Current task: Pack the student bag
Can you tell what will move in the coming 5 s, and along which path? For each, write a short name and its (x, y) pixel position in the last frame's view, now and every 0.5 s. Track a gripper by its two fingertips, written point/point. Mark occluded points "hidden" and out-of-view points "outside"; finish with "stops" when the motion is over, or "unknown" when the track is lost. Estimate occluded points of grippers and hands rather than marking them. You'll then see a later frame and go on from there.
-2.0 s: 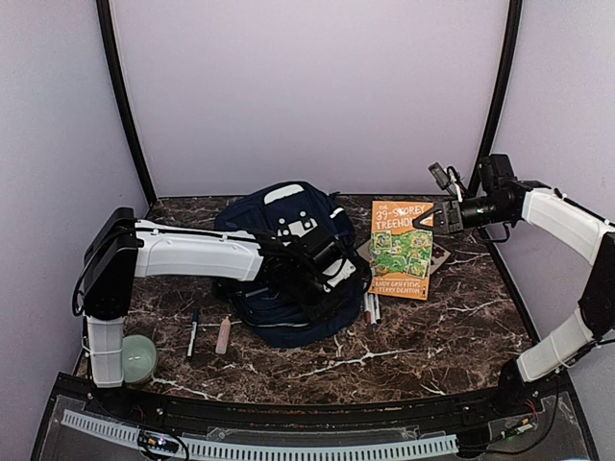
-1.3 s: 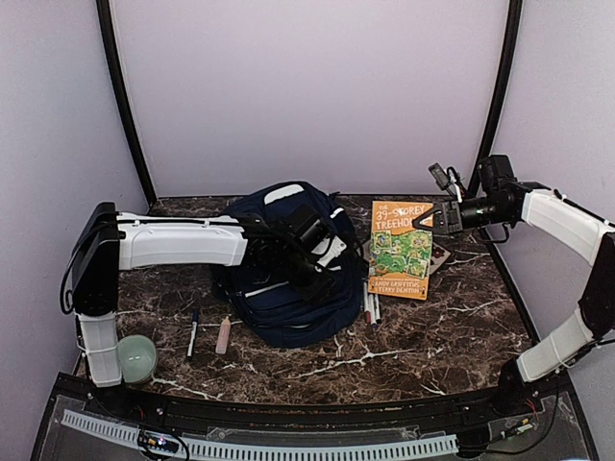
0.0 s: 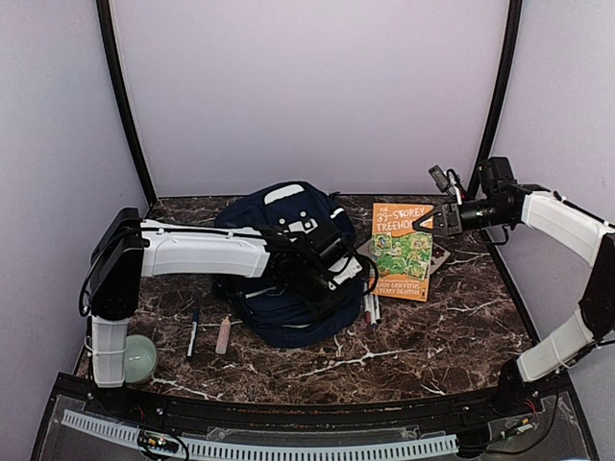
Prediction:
orange Treehouse book: (402, 252) (402, 254) (402, 255) (402, 255) (400, 253) (396, 249) (378, 265) (335, 303) (299, 296) (288, 285) (287, 281)
robot's left gripper: (330, 301)/(334, 306) (332, 295)/(337, 303) (332, 293)/(337, 299) (330, 300)/(334, 305) (328, 299)/(330, 302) (327, 289)/(328, 291) (312, 221)/(314, 223) (306, 205)/(308, 207) (297, 190)/(298, 192) (290, 194)/(292, 195) (291, 197)/(292, 198)
robot's right gripper: (414, 225)/(416, 225) (415, 228)/(416, 228) (415, 228)/(416, 228) (415, 229)/(416, 229) (415, 229)/(416, 229) (415, 228)/(416, 228) (392, 226)/(393, 228) (339, 281)/(341, 284) (307, 269)/(310, 273) (295, 255)/(298, 258) (301, 259)/(308, 267)

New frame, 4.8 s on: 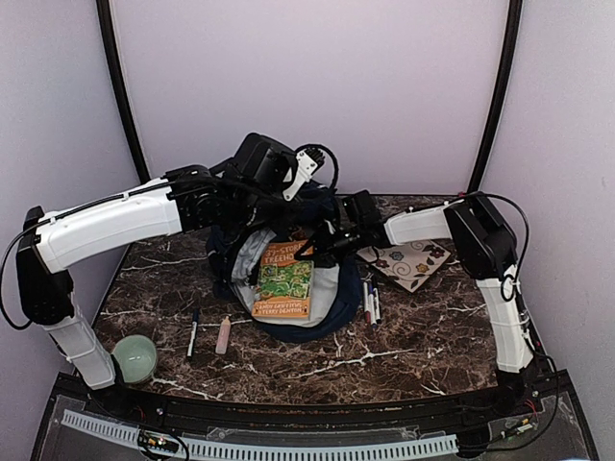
orange Treehouse book: (285, 280) (290, 283) (290, 285) (290, 285) (289, 285) (281, 278) (280, 277) (280, 276) (280, 266) (278, 248) (276, 248)
robot's right gripper: (297, 258)/(302, 262) (303, 255)/(318, 266) (322, 269)/(336, 273) (322, 287)/(324, 285) (321, 288)/(322, 287) (311, 269)/(316, 264) (320, 292)/(325, 277) (294, 318)/(296, 291) (290, 305)/(293, 278) (294, 273)/(298, 249) (294, 279)/(299, 254)

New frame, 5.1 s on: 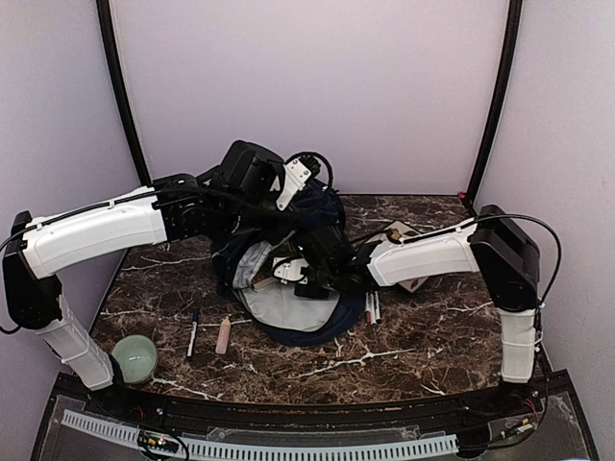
orange Treehouse book: (276, 248) (275, 248) (272, 248) (269, 248) (262, 251) (267, 251) hidden hidden hidden hidden hidden
robot's left gripper: (291, 207)/(293, 209) (290, 208)/(291, 210) (291, 218)/(292, 220) (283, 219)/(285, 220) (274, 207)/(276, 209) (289, 238)/(291, 241) (235, 223)/(260, 242) (187, 248)/(210, 256) (192, 277)/(209, 282) (194, 282)/(211, 288) (196, 284)/(213, 292)
robot's right gripper: (298, 284)/(303, 258) (311, 320)/(311, 292) (307, 340)/(304, 321) (297, 345)/(296, 343) (287, 342)/(287, 340) (308, 350)/(305, 338) (347, 321)/(343, 302) (313, 294)/(313, 271) (296, 307)/(300, 286) (289, 316)/(292, 279) (287, 300)/(289, 283)

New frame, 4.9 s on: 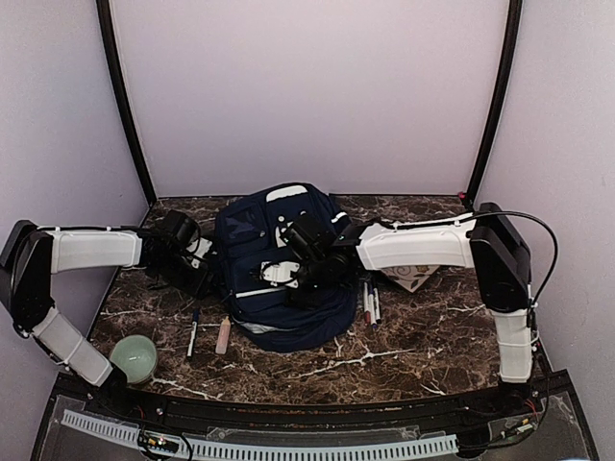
robot's left gripper: (196, 284)/(212, 292) (200, 284)/(214, 292) (209, 286)/(217, 293) (211, 290)/(214, 293) (215, 289)/(223, 296) (218, 284)/(223, 289) (213, 279)/(213, 279) (203, 279)/(211, 287) (218, 283)/(225, 290) (225, 280)/(226, 282) (212, 276)/(213, 277)
robot's right gripper: (288, 304)/(290, 282) (289, 262)/(290, 260) (292, 244)/(293, 242) (293, 231)/(293, 229) (290, 226)/(291, 224) (289, 227)/(290, 226) (290, 228)/(290, 226) (291, 229)/(292, 228) (291, 219)/(292, 217) (292, 217)/(292, 216) (292, 237)/(294, 231)

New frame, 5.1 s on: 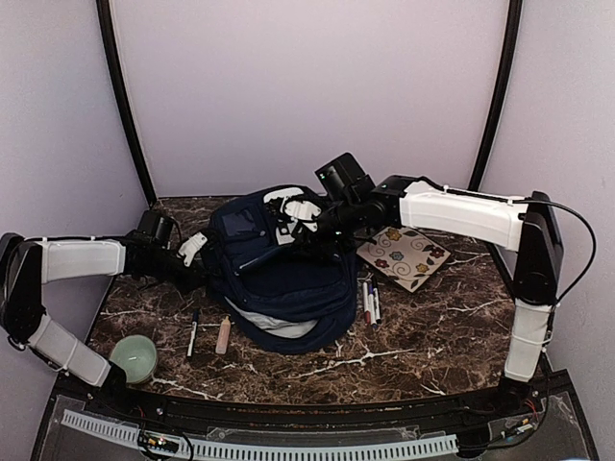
navy blue backpack: (282, 269) (281, 269) (286, 267) (291, 265) (292, 263) (292, 263) (291, 263) (292, 263) (292, 262) (292, 262) (291, 257)
robot's left gripper: (210, 279)/(211, 280) (205, 285)/(206, 286) (206, 295)/(208, 295) (226, 274)/(228, 274) (227, 277)/(228, 278) (224, 283)/(225, 284) (236, 317)/(238, 318) (265, 335)/(266, 336) (274, 330)/(279, 335) (259, 312)/(265, 323) (232, 304)/(244, 310)
robot's right gripper: (290, 252)/(294, 237) (255, 258)/(261, 243) (258, 274)/(257, 263) (259, 229)/(268, 220) (244, 237)/(254, 234) (244, 231)/(248, 231) (247, 228)/(248, 228) (247, 227)/(249, 228) (266, 229)/(270, 229) (306, 206)/(314, 201) (294, 311)/(297, 300)

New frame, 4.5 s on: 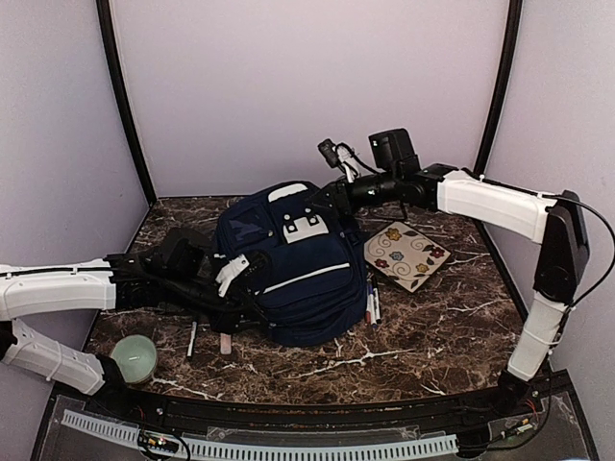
navy blue backpack: (292, 262) (291, 256) (289, 251) (287, 245) (285, 239) stops
robot's left gripper: (259, 312)/(265, 323) (232, 304)/(244, 310) (210, 280)/(228, 280) (219, 269)/(234, 266) (242, 281)/(254, 287) (277, 290)/(283, 302) (290, 296)/(292, 302) (292, 299)/(293, 300) stops
robot's right gripper: (306, 206)/(314, 201) (294, 311)/(297, 300) (321, 328)/(326, 306) (337, 283)/(346, 267) (346, 256)/(359, 237) (353, 250)/(374, 224) (352, 270)/(363, 259) (334, 291)/(342, 285) (313, 302)/(321, 297) (303, 303)/(313, 297) (307, 300)/(310, 298)

